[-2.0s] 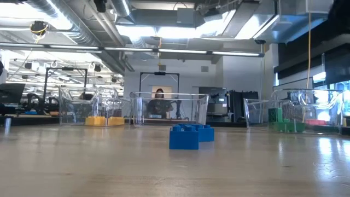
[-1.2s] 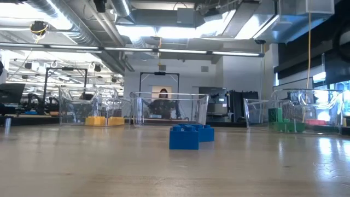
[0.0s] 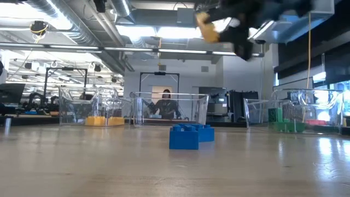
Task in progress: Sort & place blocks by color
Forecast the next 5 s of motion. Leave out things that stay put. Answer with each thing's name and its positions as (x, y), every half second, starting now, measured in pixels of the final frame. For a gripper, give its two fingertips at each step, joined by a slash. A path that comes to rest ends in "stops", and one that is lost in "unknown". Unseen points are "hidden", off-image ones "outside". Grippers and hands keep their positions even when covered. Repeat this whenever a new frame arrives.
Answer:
yellow block: (207, 27) (174, 6) (161, 3) (159, 2) (159, 2) (134, 5) (125, 3) (125, 3) (125, 3) (125, 4) (120, 25)
robot's left gripper: outside outside outside (167, 2)/outside outside (142, 4)/outside outside outside outside outside (132, 19)/(134, 12)
robot's right gripper: (205, 25)/(207, 39) (171, 4)/(170, 18) outside/(157, 6) outside/(157, 6) outside/(157, 5) (185, 6)/(187, 34) outside/(212, 21) outside/(213, 11) stops

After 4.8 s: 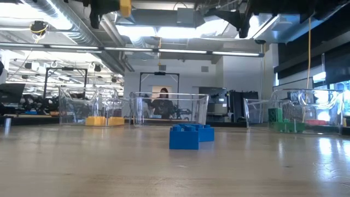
yellow block: (125, 5) (112, 53) (105, 100) (104, 113) (106, 114) (106, 120) stops
robot's left gripper: (130, 5)/outside (117, 52)/(121, 50) (110, 100)/(115, 100) (108, 114)/(114, 114) (107, 114)/(117, 114) (107, 111)/(119, 111) (129, 71)/(140, 66) (151, 19)/(153, 1) (147, 1)/outside outside (146, 4)/outside
robot's right gripper: outside/(213, 13) outside/(213, 17) outside/(213, 23) outside/(214, 25) outside/(214, 25) outside/(214, 25) outside/(214, 25) outside/(214, 21) outside/(213, 16) outside/(213, 16) outside/(233, 24)

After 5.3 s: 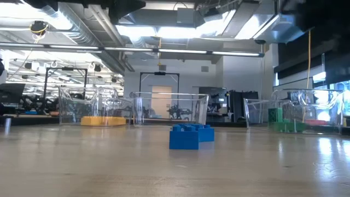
blue block: hidden hidden hidden hidden (220, 33) (201, 28) (188, 23) (185, 17) (185, 14) (185, 12) (173, 15)
robot's left gripper: (146, 4)/outside (146, 3)/outside (146, 2)/outside (145, 4)/outside (145, 4)/outside (146, 0)/outside outside (153, 3)/outside (179, 13)/outside (190, 15)/outside (183, 13)/(184, 4)
robot's right gripper: outside outside outside outside (306, 75)/(297, 85) (190, 29)/(190, 40) (185, 26)/(185, 37) (181, 19)/(182, 30) (180, 14)/(181, 25) (181, 12)/(181, 24) (187, 3)/(187, 24)

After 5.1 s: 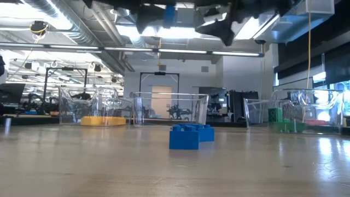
blue block: (170, 15) (149, 18) (157, 35) (161, 78) (165, 113) (165, 117) (165, 121) stops
robot's left gripper: (175, 14)/(176, 5) (154, 14)/(154, 6) (160, 33)/(164, 29) (169, 92)/(174, 90) (164, 110)/(171, 110) (160, 111)/(174, 109) (171, 47)/(181, 39) (159, 3)/outside (154, 2)/outside stops
robot's right gripper: (195, 6)/(195, 31) (230, 12)/(230, 35) (225, 5)/(227, 27) (226, 8)/(227, 29) (225, 9)/(228, 30) (225, 9)/(228, 30) (225, 9)/(228, 30) (226, 6)/(227, 29) (225, 6)/(227, 28) (232, 30)/(237, 53) (203, 63)/(223, 80)

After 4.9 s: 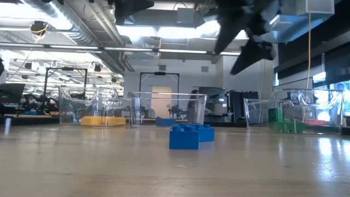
blue block: (196, 132) (196, 132) (196, 132) (197, 132) (198, 133) (203, 117) (211, 91) (210, 62) (197, 31) (191, 13) (189, 5)
robot's left gripper: (154, 3)/outside (154, 4)/outside (154, 4)/outside (154, 4)/outside (154, 4)/outside (154, 4)/outside (155, 4)/outside (157, 4)/outside (180, 19)/(183, 6) (184, 20)/outside (196, 8)/outside
robot's right gripper: (217, 55)/(233, 74) (179, 107)/(207, 113) (183, 127)/(212, 127) (195, 130)/(205, 130) (196, 130)/(205, 130) (196, 119)/(204, 119) (211, 90)/(216, 91) (210, 56)/(215, 64) (200, 32)/(201, 40) (194, 7)/(193, 16) (188, 2)/(188, 12)

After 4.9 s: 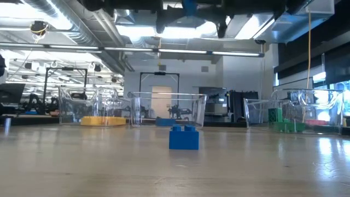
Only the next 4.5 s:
blue block: (189, 5) (186, 6) (176, 11) (164, 16) (158, 24) (165, 62) (169, 101) (170, 111) (172, 115) (172, 115)
robot's left gripper: (193, 10)/outside (195, 3)/outside (190, 6)/outside (166, 14)/(167, 7) (163, 18)/(164, 10) (174, 62)/(178, 59) (173, 108)/(178, 107) (174, 111)/(181, 109) (172, 90)/(180, 87) (156, 23)/(159, 12)
robot's right gripper: (190, 3)/(190, 12) (186, 3)/(186, 12) (189, 3)/(190, 15) (217, 10)/(221, 29) (219, 8)/(223, 27) (218, 9)/(223, 28) stops

